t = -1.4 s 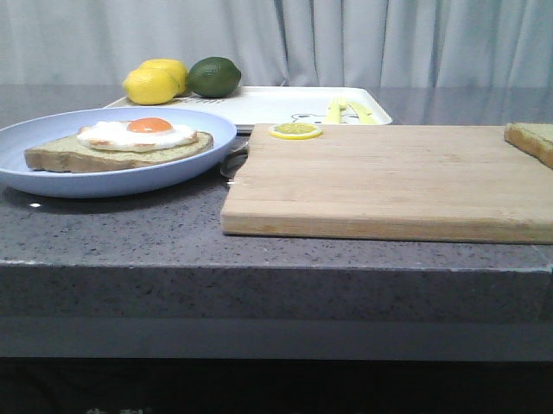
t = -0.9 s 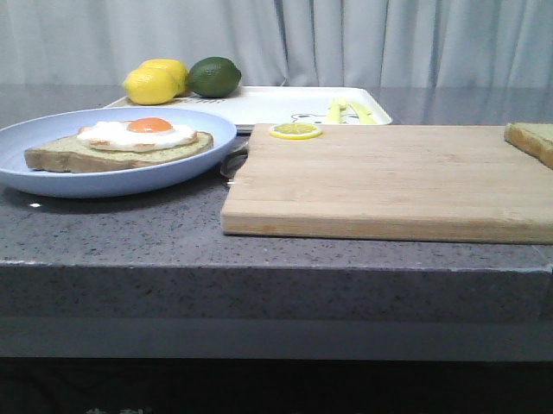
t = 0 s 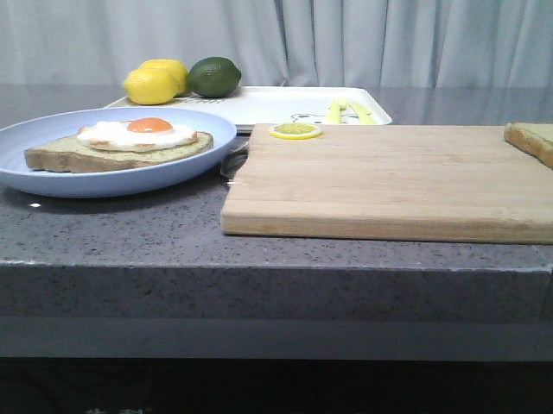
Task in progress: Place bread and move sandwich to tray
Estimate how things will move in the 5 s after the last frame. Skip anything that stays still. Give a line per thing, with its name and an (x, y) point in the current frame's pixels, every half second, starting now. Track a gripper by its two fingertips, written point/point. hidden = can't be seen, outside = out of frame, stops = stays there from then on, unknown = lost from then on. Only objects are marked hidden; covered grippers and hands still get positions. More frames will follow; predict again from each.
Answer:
plain bread slice: (536, 141) (536, 141) (536, 141) (536, 141) (536, 141) (536, 141) (536, 141) (536, 131) (533, 122) (529, 128) hidden

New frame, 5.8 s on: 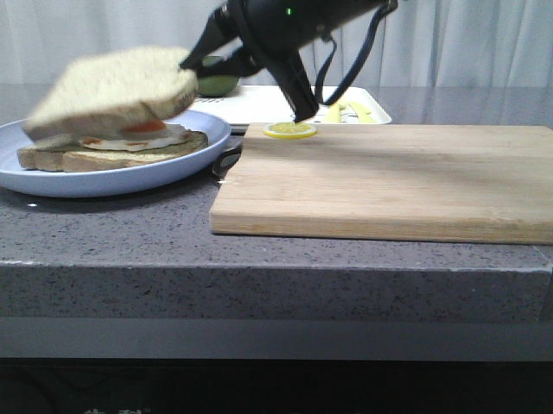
plain bread slice: (112, 92) (104, 112) (106, 117) (106, 117) (106, 117) (106, 117) (106, 117) (106, 117) (107, 116) (108, 97) (135, 21)
blue plate: (109, 154) (109, 154) (109, 154) (109, 154) (109, 154) (109, 154) (109, 154) (109, 154) (108, 152) (108, 133) (129, 52)
bread slice with fried egg: (117, 148) (117, 148) (117, 148) (117, 148) (117, 148) (117, 148) (117, 148) (117, 148) (117, 148) (117, 129) (134, 46)
robot's left gripper: outside outside outside outside outside outside outside outside/(26, 136) outside/(33, 165) (11, 149)/(19, 147) (23, 19)/(26, 17)
robot's right gripper: (192, 65)/(196, 72) (186, 85)/(195, 100) (206, 69)/(223, 97) outside/(406, 10) outside outside outside outside outside outside outside

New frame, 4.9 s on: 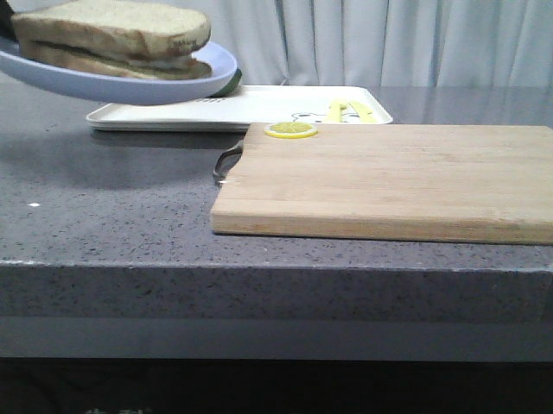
plain bread slice: (112, 28) (205, 12) (240, 58) (242, 75) stops
blue plate: (112, 66) (187, 25) (235, 81) (237, 97) (240, 101) stops
bread slice with fried egg: (117, 59) (193, 22) (241, 83) (242, 96) stops
robot's left gripper: (16, 48)/(20, 47) outside (181, 86)/(183, 85) (181, 97)/(191, 89) (167, 40)/(169, 39) outside outside outside outside outside outside

